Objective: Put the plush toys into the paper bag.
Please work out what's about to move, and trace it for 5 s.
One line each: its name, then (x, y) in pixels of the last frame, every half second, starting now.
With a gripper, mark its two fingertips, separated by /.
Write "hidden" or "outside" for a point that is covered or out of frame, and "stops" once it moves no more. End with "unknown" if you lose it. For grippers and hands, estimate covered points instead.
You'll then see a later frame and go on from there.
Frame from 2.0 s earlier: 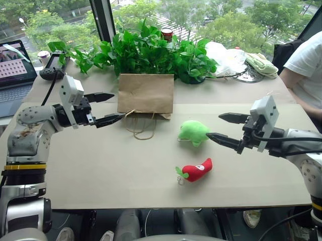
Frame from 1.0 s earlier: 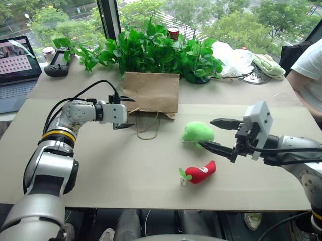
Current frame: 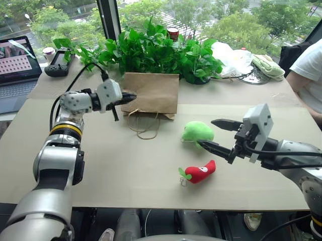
brown paper bag: (150, 95) (151, 95) (152, 95) (152, 95) (152, 96) (148, 109) (149, 108) (150, 108) (150, 107) stops
left gripper: (137, 95)/(136, 98) (138, 96)/(138, 104) (143, 103)/(142, 119) (145, 109)/(146, 113) (146, 110)/(146, 112) (139, 116)/(139, 118) (142, 106)/(142, 108) (142, 98)/(142, 100) (142, 88)/(142, 90) (142, 77)/(142, 79) (143, 83)/(143, 85)
right gripper: (211, 122)/(197, 141) (211, 122)/(196, 141) (212, 123)/(197, 141) (214, 124)/(198, 142) (212, 124)/(197, 142) (187, 129)/(172, 147) (177, 133)/(172, 138) (167, 130)/(166, 133) (162, 130)/(161, 133) (157, 131)/(155, 134) (172, 125)/(167, 130)

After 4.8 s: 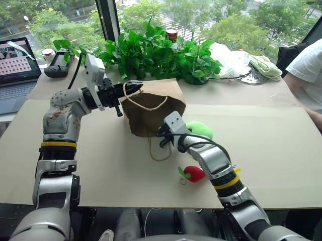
green plush toy: (196, 133) (196, 133) (197, 133) (199, 132) (200, 107) (188, 96) (176, 100) (169, 100) (163, 99) (158, 103) (156, 109)
left gripper: (143, 82)/(143, 84) (144, 84)/(144, 86) (145, 84)/(145, 86) (145, 85)/(145, 87) (145, 85)/(145, 87) (146, 86)/(146, 88) (147, 86)/(147, 88) (150, 87)/(150, 89) (152, 88)/(152, 90) (152, 90)/(152, 91) (149, 96)/(149, 97)
right gripper: (158, 130)/(157, 134) (192, 118)/(183, 124) (204, 121)/(192, 130) (202, 130)/(195, 138) (203, 108)/(197, 113) (191, 98)/(186, 103) (178, 98)/(174, 106) (169, 95)/(167, 105) (161, 92)/(160, 105) (185, 99)/(176, 113) (195, 137)/(188, 155)

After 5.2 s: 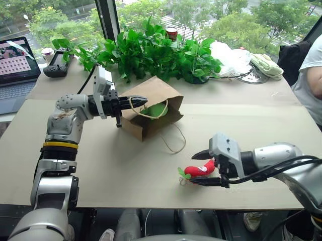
brown paper bag: (151, 107) (151, 107) (151, 107) (151, 107) (151, 108) (150, 108) (150, 108) (150, 108) (151, 109) (156, 110) (161, 111)
green plush toy: (155, 110) (155, 110) (155, 110) (155, 110) hidden hidden hidden hidden (155, 111) (159, 107) (163, 103)
red chili plush toy: (198, 173) (197, 172) (193, 161) (175, 129) (158, 125) (144, 123) (144, 122) (145, 122) (147, 121) (152, 115) (157, 111)
left gripper: (148, 99)/(148, 101) (146, 99)/(146, 100) (146, 99)/(146, 100) (147, 99)/(147, 100) (149, 100)/(149, 102) (149, 100)/(149, 102) (150, 101)/(150, 102) (150, 101)/(150, 102) (150, 99)/(150, 101) (152, 91)/(153, 93) (152, 86)/(152, 88)
right gripper: (191, 158)/(188, 180) (202, 168)/(201, 177) (199, 162)/(198, 166) (181, 130)/(179, 134) (158, 121)/(154, 128) (143, 107)/(134, 125) (150, 119)/(143, 132) (157, 130)/(152, 140) (162, 132)/(160, 138) (165, 113)/(163, 117) (168, 97)/(166, 100)

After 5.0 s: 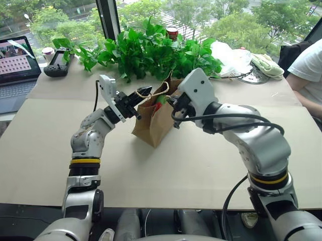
brown paper bag: (161, 111) (162, 111) (164, 111) (163, 111) (162, 110) (160, 110) (158, 109) (158, 108) (158, 108) (158, 106) (154, 124)
left gripper: (152, 86)/(152, 88) (139, 95)/(144, 99) (126, 104)/(136, 109) (130, 113)/(141, 122) (137, 116)/(149, 129) (141, 119)/(153, 135) (140, 110)/(160, 121) (149, 110)/(153, 113) (149, 108)/(152, 110) (147, 106)/(150, 107) (139, 118)/(140, 120)
right gripper: (168, 97)/(166, 100) (179, 97)/(172, 109) (191, 97)/(179, 117) (183, 108)/(176, 121) (173, 111)/(169, 117) (163, 110)/(162, 112) (158, 111)/(156, 112) (158, 111)/(157, 112) (165, 114)/(164, 115) (184, 111)/(183, 113) (215, 109)/(215, 111)

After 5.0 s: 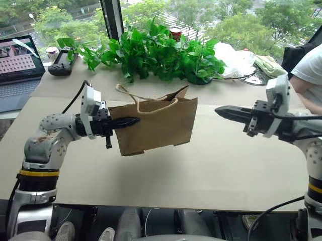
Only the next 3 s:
brown paper bag: (154, 124) (159, 142) (164, 143) (168, 140) stops
left gripper: (139, 118)/(140, 120) (141, 131)/(142, 134) (145, 134)/(146, 136) (150, 131)/(152, 138) (144, 118)/(149, 143) (132, 106)/(135, 129) (123, 96)/(123, 118)
right gripper: (215, 109)/(215, 111) (220, 119)/(220, 122) (219, 121)/(219, 123) stops

